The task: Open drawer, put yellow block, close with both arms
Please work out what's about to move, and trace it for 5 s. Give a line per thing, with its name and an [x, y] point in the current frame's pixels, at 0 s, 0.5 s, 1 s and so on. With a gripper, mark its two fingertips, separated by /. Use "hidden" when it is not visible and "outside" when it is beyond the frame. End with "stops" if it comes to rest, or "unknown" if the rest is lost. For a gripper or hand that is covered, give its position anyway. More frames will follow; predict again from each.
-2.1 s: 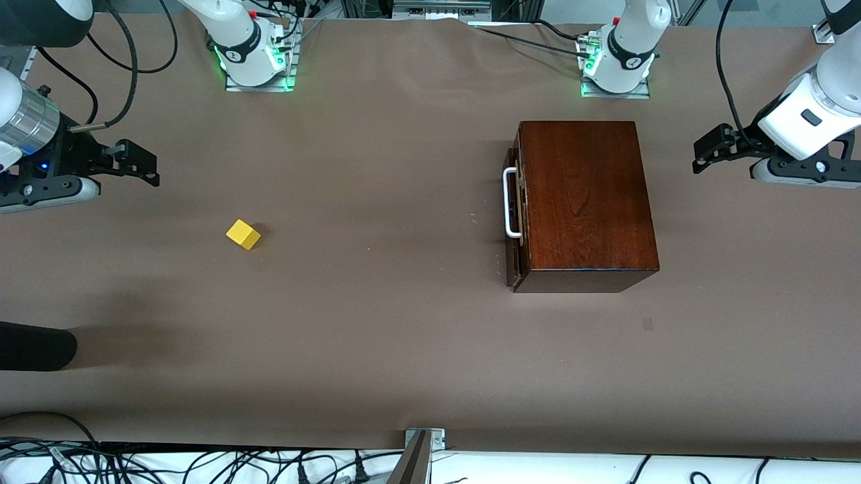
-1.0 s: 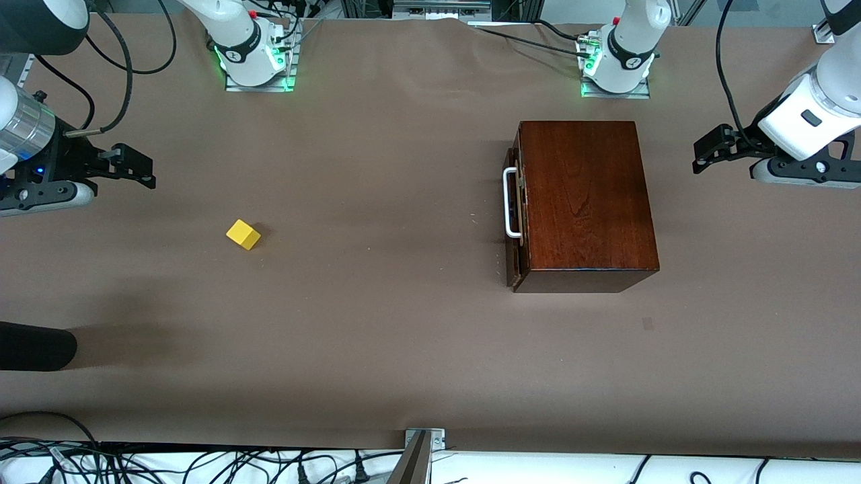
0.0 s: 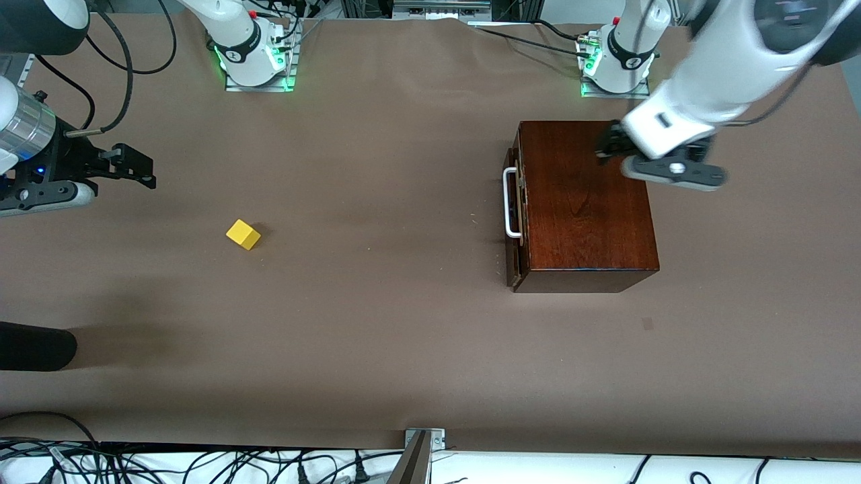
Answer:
wooden drawer with white handle: [554, 204] [554, 204] [554, 204] [554, 204] [554, 204] [554, 204] [542, 204] [522, 204] [516, 204] stops
robot's left gripper: [609, 156]/[660, 165] [518, 164]/[565, 166] [482, 178]/[524, 178] [477, 188]/[516, 184] [478, 193]/[516, 189] [475, 201]/[511, 196] [463, 205]/[499, 202] [436, 203]/[473, 201] [430, 207]/[468, 205] [423, 204]/[464, 201] [493, 198]/[539, 198]
robot's right gripper: [98, 190]/[151, 184] [98, 190]/[151, 184] [98, 191]/[151, 184] [101, 191]/[155, 184] [91, 188]/[146, 180] [98, 190]/[153, 182] [154, 204]/[206, 190] [185, 225]/[228, 205] [209, 245]/[242, 220] [215, 243]/[243, 219] [224, 243]/[250, 219]

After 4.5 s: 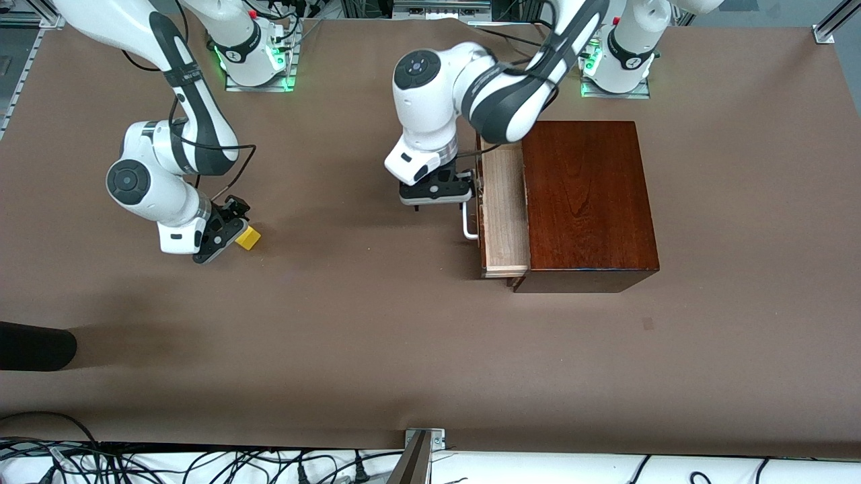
yellow block: [243, 234] [245, 238] [246, 242] [290, 242] [362, 222] [454, 177] [494, 174] [499, 178] stops
robot's left gripper: [423, 204]/[463, 201] [491, 198]/[538, 197] [584, 191]/[637, 195] [682, 195]/[736, 203] [705, 187]/[759, 191] [712, 185]/[765, 188] [710, 182]/[764, 185] stops
robot's right gripper: [215, 243]/[243, 219] [224, 243]/[250, 219] [234, 247]/[248, 232] [254, 251]/[266, 232] [370, 237]/[374, 213] [458, 186]/[460, 163] [497, 182]/[496, 162] [501, 187]/[498, 168] [497, 192]/[495, 173] [499, 197]/[496, 168] [484, 190]/[486, 152]

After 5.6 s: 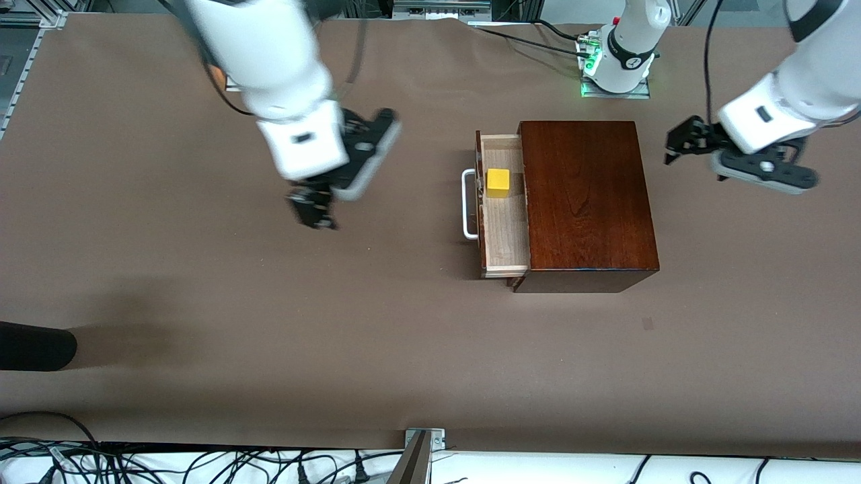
robot's left gripper: [673, 156]/[724, 171] [566, 125]/[595, 161] [501, 134]/[516, 176] [493, 151]/[493, 195] [550, 173]/[543, 217] [564, 179]/[557, 224] [562, 189]/[556, 233] [559, 196]/[554, 239] [556, 204]/[551, 248] [514, 204]/[510, 247] [484, 195]/[482, 236]
robot's right gripper: [330, 226]/[360, 182] [203, 196]/[251, 159] [133, 183]/[185, 156] [92, 168]/[146, 150] [93, 165]/[148, 149] [87, 170]/[143, 155] [87, 170]/[143, 155] [79, 171]/[135, 157] [86, 171]/[141, 157] [81, 173]/[137, 158] [77, 173]/[133, 160]

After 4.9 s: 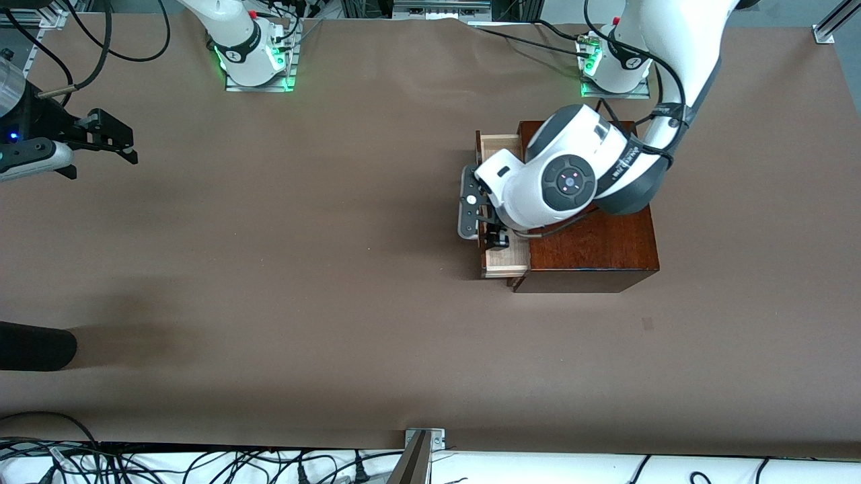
wooden drawer with white handle: [514, 204] [514, 204] [514, 204] [517, 204] [537, 204] [552, 204] stops
robot's left gripper: [489, 196]/[487, 237] [465, 186]/[464, 226] [458, 184]/[457, 222] [467, 182]/[466, 220] [485, 180]/[486, 219] [499, 181]/[502, 219] [504, 181]/[507, 219] [470, 172]/[488, 208] [499, 191]/[525, 226] [563, 227]/[600, 261] [617, 226]/[666, 253]

